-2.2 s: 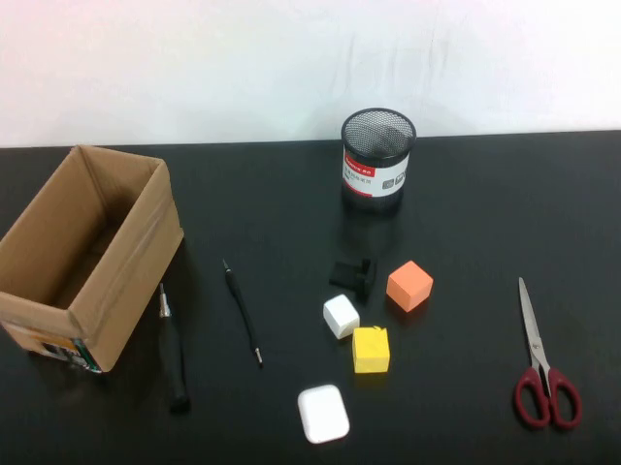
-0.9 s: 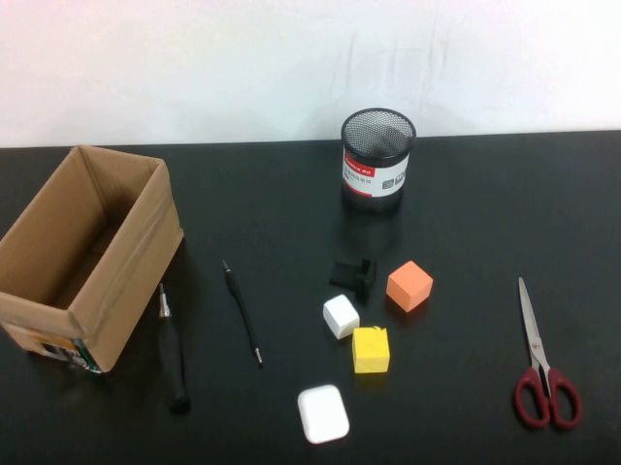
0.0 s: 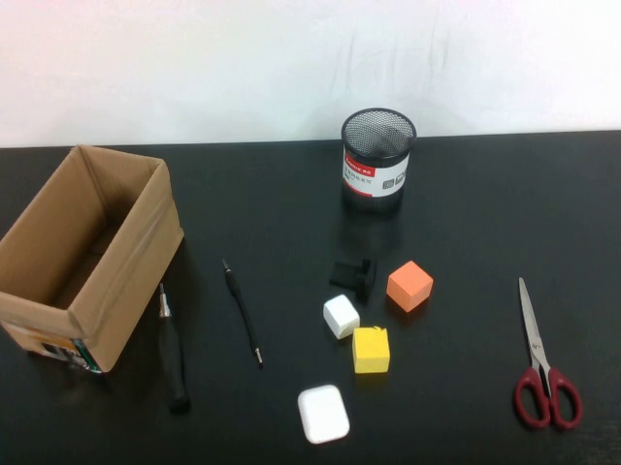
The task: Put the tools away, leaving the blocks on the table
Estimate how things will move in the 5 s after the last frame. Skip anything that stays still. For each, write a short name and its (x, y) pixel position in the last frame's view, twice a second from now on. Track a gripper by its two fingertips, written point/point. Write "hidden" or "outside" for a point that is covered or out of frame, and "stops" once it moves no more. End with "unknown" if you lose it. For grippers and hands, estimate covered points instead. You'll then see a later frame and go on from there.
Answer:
red-handled scissors: (543, 370) (543, 370) (543, 370) (543, 370) (543, 370) (543, 370) (543, 371) (491, 332) (360, 232) (189, 185) (81, 199)
robot's right gripper: outside outside outside outside (561, 254)/(592, 253) (538, 292)/(569, 292) (540, 309)/(570, 303) (523, 268)/(523, 268) (359, 95)/(360, 95) (137, 46)/(137, 46) (14, 71)/(15, 71)

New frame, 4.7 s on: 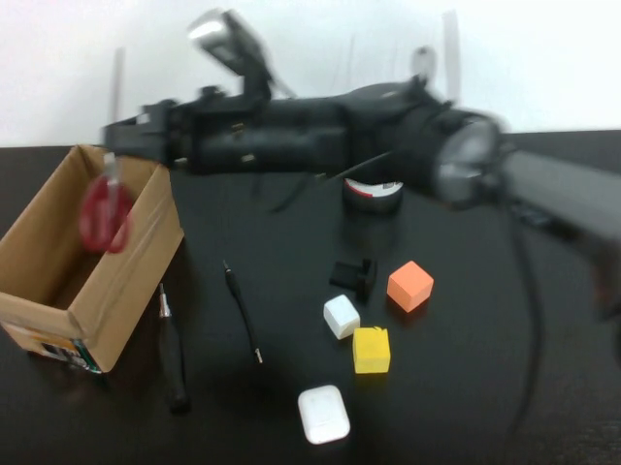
red-handled scissors: (110, 180) (62, 211) (101, 233) (105, 233) stops
robot's left gripper: outside/(0, 428) outside outside outside outside outside outside outside outside outside outside
robot's right gripper: (52, 56)/(53, 56) (11, 75)/(29, 81) (56, 59)/(66, 52) outside (546, 101)/(546, 100) outside outside outside outside stops

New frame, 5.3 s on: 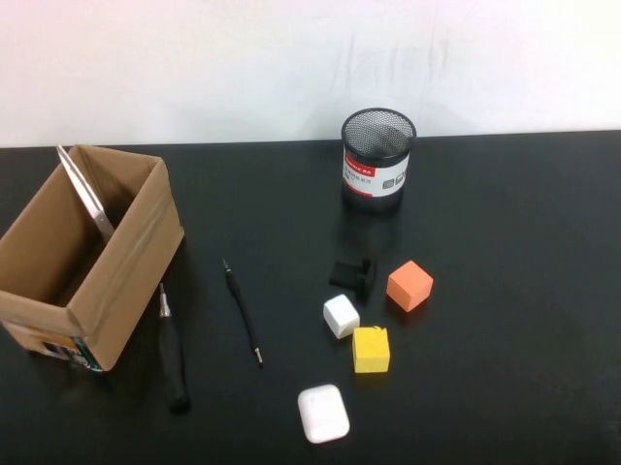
thin black screwdriver: (242, 310) (242, 310) (242, 310) (242, 310) (243, 309) (245, 309) (246, 308) (276, 282) (329, 205) (387, 118) (379, 158)
robot's left gripper: outside outside outside (107, 228)/(107, 228) (226, 251)/(229, 251) (243, 261)/(271, 254) (254, 277)/(278, 270) (286, 256)/(291, 255) (391, 50)/(397, 50) (422, 40)/(427, 41) (394, 49)/(410, 53)

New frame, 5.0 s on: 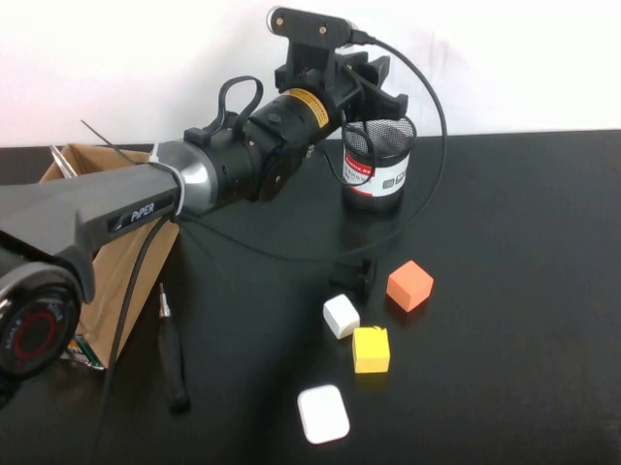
robot's left gripper: (394, 49)/(410, 53) outside (329, 65)/(329, 65) (260, 147)/(260, 147) (224, 228)/(224, 228) (206, 256)/(206, 256) (201, 279)/(214, 278) stops

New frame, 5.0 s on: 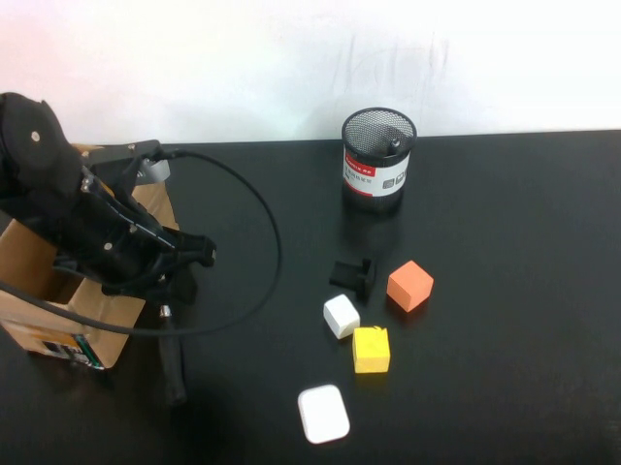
open cardboard box: (84, 254) (84, 254) (86, 255) (85, 255) (82, 253) (79, 252) (76, 251) (75, 250) (74, 246) (76, 240) (81, 232)
robot's left gripper: (200, 282)/(215, 282) (201, 273)/(217, 272) (183, 307)/(209, 306) (187, 313)/(217, 311) (198, 256)/(217, 256) (220, 277)/(220, 277) (215, 324)/(215, 324) (188, 336)/(215, 330) (191, 338)/(219, 331) (180, 338)/(205, 334) (194, 263)/(195, 263)

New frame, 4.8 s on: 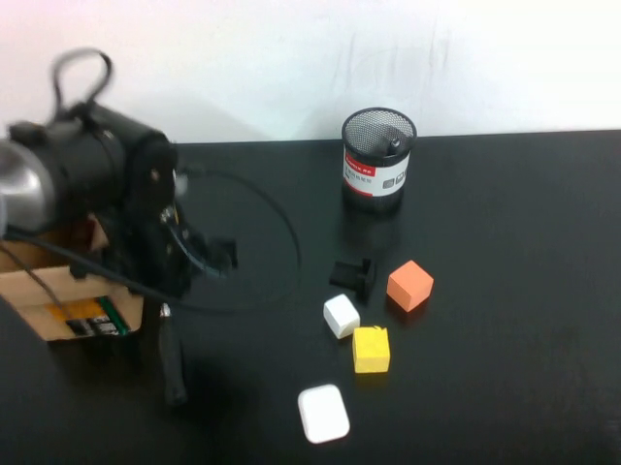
thick black screwdriver: (172, 355) (172, 355) (172, 355) (172, 355) (210, 302) (258, 237) (312, 163) (371, 83) (372, 99) (368, 100) (374, 98)
robot's left gripper: (198, 288)/(200, 288) (231, 317)/(231, 317) (209, 371)/(209, 371) (176, 358)/(209, 350) (203, 375)/(219, 372) (262, 314)/(276, 316) (330, 134)/(342, 140) (394, 87)/(404, 91) (398, 109)/(407, 113) (387, 114)/(397, 117) (392, 106)/(402, 109)

